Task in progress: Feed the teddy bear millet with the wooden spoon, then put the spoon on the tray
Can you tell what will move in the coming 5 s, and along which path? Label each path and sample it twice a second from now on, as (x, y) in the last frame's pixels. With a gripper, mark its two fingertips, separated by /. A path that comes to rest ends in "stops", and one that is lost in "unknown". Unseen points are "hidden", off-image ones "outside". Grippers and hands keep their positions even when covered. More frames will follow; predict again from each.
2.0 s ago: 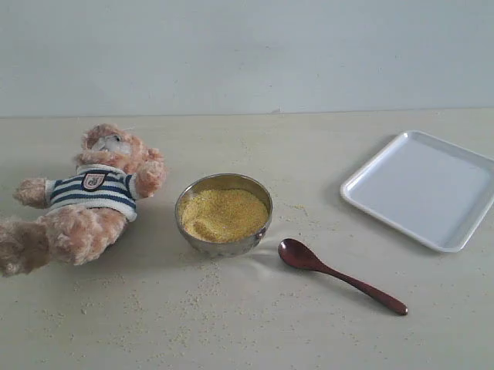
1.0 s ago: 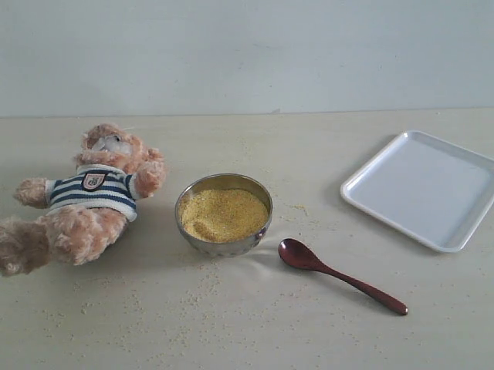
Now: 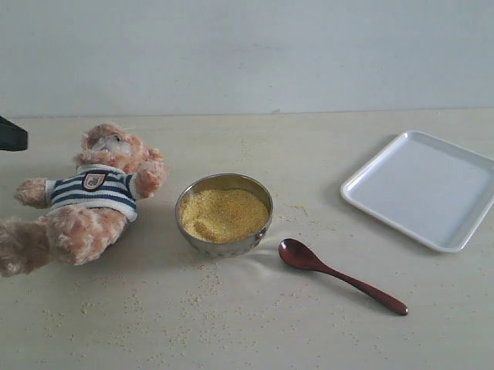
teddy bear in striped sweater: (85, 200) (85, 200) (85, 200) (82, 198) (76, 193) (67, 197) (52, 231) (51, 221) (52, 228) stops
robot's left gripper: (48, 151)/(81, 136) (33, 181)/(72, 167) (72, 204)/(111, 183) (85, 203)/(121, 184) (120, 210)/(150, 193) (95, 182)/(107, 176) (52, 248)/(63, 240) (50, 222)/(59, 213) (56, 233)/(64, 225) stops

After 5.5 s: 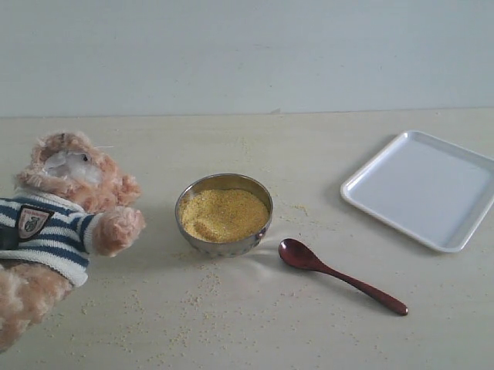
dark red wooden spoon: (335, 274) (335, 274) (335, 274) (335, 274) (335, 274) (335, 274) (335, 274) (335, 274) (335, 274) (339, 269) (334, 255)
robot's right gripper: outside outside (382, 276)/(409, 242) (377, 316)/(396, 281) (374, 313)/(391, 281) (360, 314)/(378, 281) (361, 296)/(386, 266) (363, 271)/(397, 252) (366, 299)/(393, 269) (362, 302)/(375, 286) (356, 288)/(364, 279)

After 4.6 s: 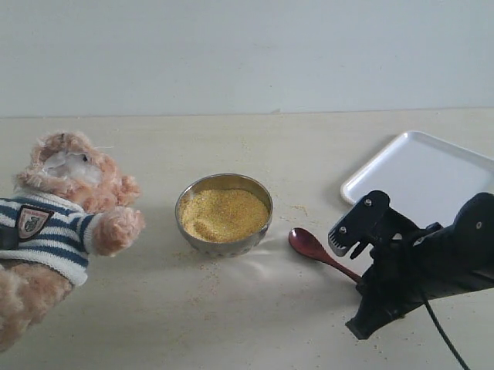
dark red wooden spoon: (340, 268) (331, 247) (313, 203) (297, 177) (262, 190) (251, 195) (245, 199) (247, 199) (255, 198) (258, 204) (254, 214)
robot's right gripper: (364, 301)/(372, 291) (349, 277)/(357, 268) (345, 239)/(352, 226) (335, 189)/(337, 174) (298, 185)/(296, 172) (293, 198)/(291, 185) (284, 217)/(281, 204) (279, 218)/(281, 205) (274, 210)/(281, 199) (271, 228)/(280, 218) (283, 238)/(291, 228)

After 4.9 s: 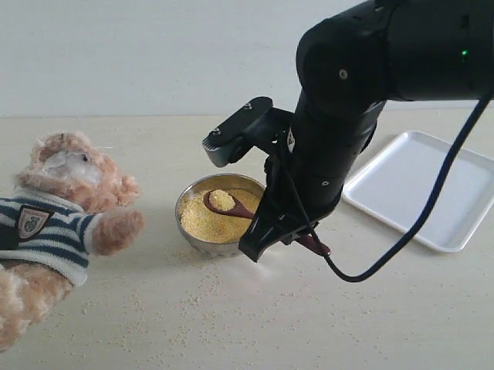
dark red wooden spoon: (262, 220) (225, 187) (168, 173) (113, 158) (120, 157) (120, 156) hidden hidden (117, 157) (153, 160) (249, 170)
robot's right gripper: (280, 242)/(288, 232) (251, 204)/(258, 191) (193, 198)/(200, 182) (151, 173)/(156, 158) (153, 167)/(155, 153) (151, 174)/(150, 159) (152, 168)/(150, 153) (149, 149)/(148, 134) (150, 168)/(148, 153) (146, 153)/(146, 137) (265, 186)/(273, 174)

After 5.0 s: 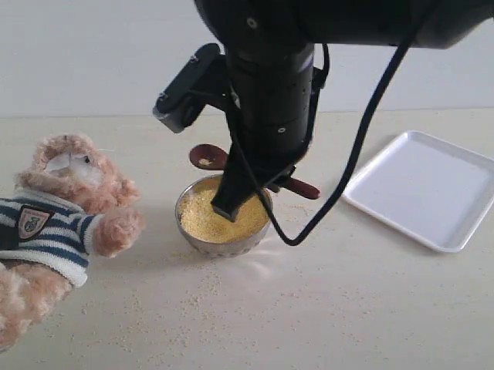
dark red wooden spoon: (249, 170) (290, 197) (286, 181) (270, 183) hidden hidden (267, 215) (258, 202) (255, 200) (185, 163) (141, 156)
robot's right gripper: (265, 186)/(273, 174) (310, 208)/(315, 196) (310, 191)/(311, 179) (287, 188)/(285, 175) (293, 193)/(290, 181) (288, 222)/(286, 209) (277, 233)/(282, 221) (278, 221)/(286, 210) (277, 219)/(284, 207) (220, 168)/(227, 154) (160, 188)/(166, 173)

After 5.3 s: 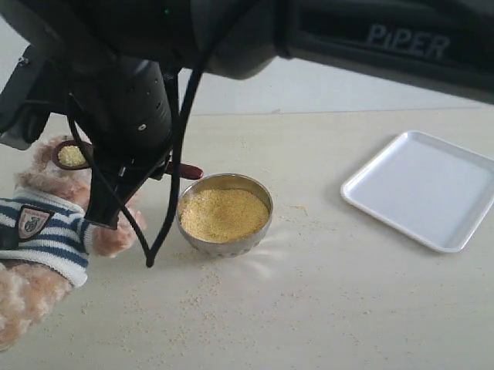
dark red wooden spoon: (122, 162) (118, 161) (114, 161) (110, 161) (105, 161) (121, 154) (185, 148) (262, 156) (265, 173) (259, 187) hidden
robot's right gripper: (154, 177)/(160, 163) (144, 171)/(146, 156) (154, 169)/(153, 154) (145, 168)/(144, 153) (147, 170)/(144, 156) (148, 157)/(144, 143) (268, 148)/(273, 133) (288, 168)/(290, 154) (295, 175)/(294, 161) (306, 193)/(303, 180) (299, 197)/(295, 184)

